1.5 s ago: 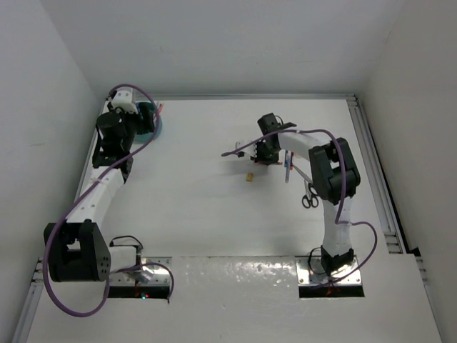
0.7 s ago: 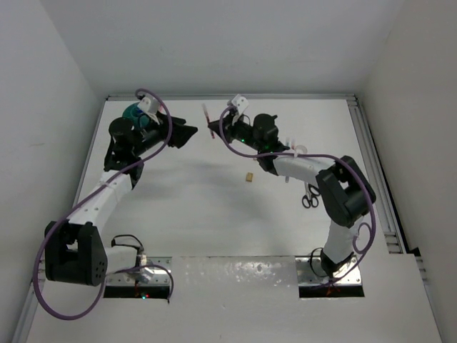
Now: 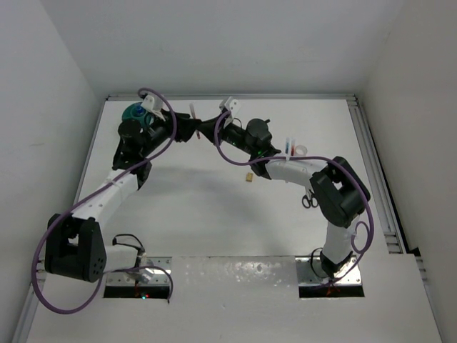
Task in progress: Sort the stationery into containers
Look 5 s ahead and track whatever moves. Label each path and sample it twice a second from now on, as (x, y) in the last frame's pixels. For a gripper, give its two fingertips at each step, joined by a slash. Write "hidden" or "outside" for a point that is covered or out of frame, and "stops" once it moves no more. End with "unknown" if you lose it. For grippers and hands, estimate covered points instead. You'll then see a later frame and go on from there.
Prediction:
dark pink pen: (195, 121) (170, 113) (146, 105) (153, 108) (155, 113) (156, 116) hidden hidden hidden hidden hidden
blue pen: (286, 154) (286, 154) (286, 154) hidden hidden (286, 154) (286, 154) (286, 155) (285, 156) (273, 142) (227, 121)
robot's left gripper: (190, 115)/(199, 119) (193, 115)/(194, 115) (148, 97)/(150, 98) (146, 102)/(148, 102) (147, 104)/(149, 104) (137, 105)/(155, 108) (134, 86)/(155, 89) (139, 100)/(160, 101) (138, 100)/(159, 101) (158, 99)/(175, 105) (195, 114)/(204, 124)
robot's right gripper: (196, 124)/(196, 124) (194, 126)/(194, 126) (208, 141)/(223, 126) (230, 134)/(249, 125) (239, 143)/(258, 136) (265, 134)/(266, 134) (281, 128)/(286, 129) (284, 151)/(290, 152) (284, 152)/(286, 152) (281, 148)/(281, 148) (221, 119)/(221, 119)

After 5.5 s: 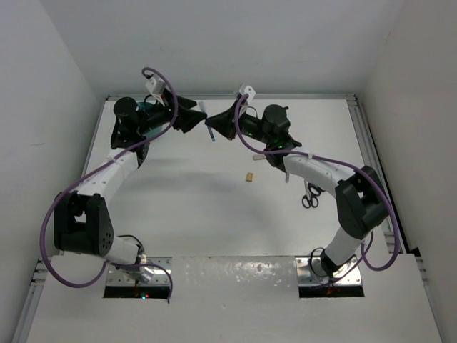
blue pen: (207, 121) (206, 118) (181, 111) (139, 105) hidden hidden hidden (149, 106) stops
robot's left gripper: (197, 104)/(205, 114) (206, 109)/(209, 111) (189, 97)/(190, 97) (142, 96)/(143, 96) (144, 103)/(145, 103) (143, 109)/(152, 111) (141, 102)/(152, 104) (143, 103)/(154, 104) (144, 106)/(155, 107) stops
robot's right gripper: (207, 120)/(207, 120) (207, 121)/(207, 121) (210, 126)/(222, 114) (232, 125)/(247, 119) (236, 131)/(252, 125) (268, 136)/(272, 136) (279, 166)/(286, 167) (284, 173)/(291, 174) (283, 165)/(291, 165) (285, 167)/(295, 165) (284, 170)/(295, 168)

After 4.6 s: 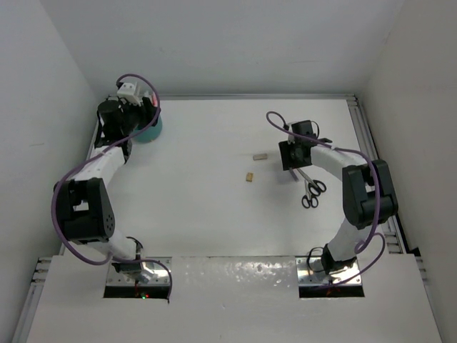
gray-purple pen: (290, 169) (290, 171) (290, 173) (263, 147) (219, 121) (200, 116) (195, 112) (150, 102) hidden hidden hidden
robot's left gripper: (147, 106)/(158, 108) (146, 106)/(158, 108) (146, 106)/(158, 108) (156, 103)/(168, 108) (191, 107)/(200, 113) (196, 102)/(200, 103) (197, 103)/(198, 104) (142, 86)/(144, 86) (145, 95)/(147, 95) (151, 101)/(152, 102) (147, 102)/(159, 103)
robot's right gripper: (285, 167)/(296, 165) (285, 172)/(293, 170) (288, 178)/(291, 177) (279, 164)/(279, 164) (208, 113)/(208, 113) (200, 117)/(200, 117) (195, 118)/(201, 112) (214, 125)/(228, 114) (229, 127)/(244, 120) (237, 127)/(253, 120) (268, 131)/(275, 131)

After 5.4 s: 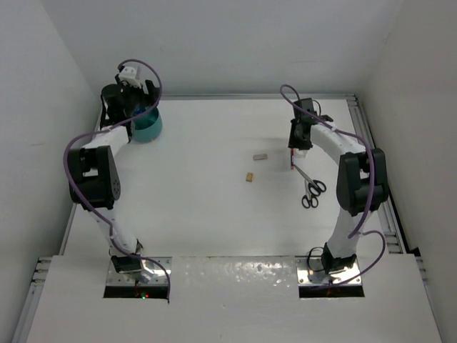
orange-red pen: (292, 155) (292, 155) (291, 154) (264, 137) (235, 120) (220, 112) (216, 110) (211, 108) (152, 90) (117, 81) (123, 88)
robot's left gripper: (142, 84)/(159, 88) (147, 81)/(164, 86) (147, 85)/(164, 90) (152, 86)/(168, 91) (198, 104)/(210, 112) (204, 103)/(215, 108) (215, 106)/(219, 107) (210, 104)/(211, 104) (111, 58)/(112, 58) (116, 79)/(117, 79) (127, 89)/(127, 89)
robot's right gripper: (294, 148)/(299, 148) (295, 159)/(297, 159) (290, 157)/(293, 158) (288, 153)/(288, 153) (244, 120)/(244, 120) (221, 115)/(221, 115) (218, 115)/(218, 115) (212, 122)/(224, 111) (225, 104)/(241, 96) (230, 89)/(248, 86) (235, 99)/(252, 97)

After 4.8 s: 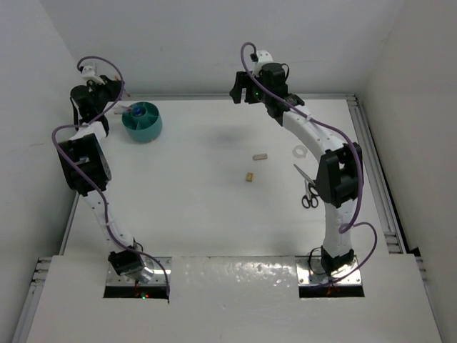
orange-red pen: (120, 84) (128, 96) (128, 105) (128, 115) (127, 120) (127, 120) (127, 120) (127, 120) (127, 120) (127, 120) hidden
robot's left gripper: (121, 81)/(121, 81) (130, 91)/(131, 92) (132, 96)/(133, 96) (127, 96)/(135, 99) (119, 87)/(132, 91) (119, 55)/(135, 61) (222, 117)/(233, 123) (241, 152)/(255, 157) (244, 171)/(255, 176) (250, 175)/(251, 175) (194, 124)/(196, 124)
robot's right gripper: (232, 92)/(249, 90) (238, 100)/(256, 98) (240, 102)/(259, 99) (240, 101)/(259, 98) (243, 104)/(261, 101) (261, 118)/(280, 117) (288, 156)/(307, 161) (292, 172)/(310, 178) (293, 176)/(311, 182) (297, 179)/(315, 185) (292, 169)/(309, 174)

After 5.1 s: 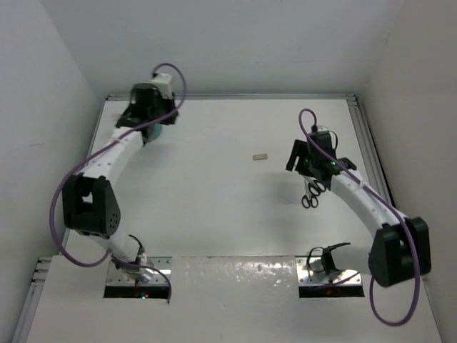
robot's left gripper: (175, 113)/(177, 113) (144, 119)/(146, 120) (138, 120)/(140, 122) (136, 120)/(138, 122) (136, 118)/(138, 121) (134, 118)/(140, 126) (153, 100)/(161, 108) (261, 142)/(269, 152) (258, 149)/(267, 158) (262, 159)/(263, 160) (188, 105)/(189, 108)
robot's right gripper: (288, 165)/(305, 169) (260, 142)/(276, 145) (256, 144)/(273, 146) (256, 145)/(273, 147) (257, 146)/(274, 148) (256, 147)/(273, 148) (267, 149)/(286, 151) (297, 172)/(317, 176) (301, 177)/(322, 181) (305, 174)/(325, 177) (294, 156)/(313, 159)

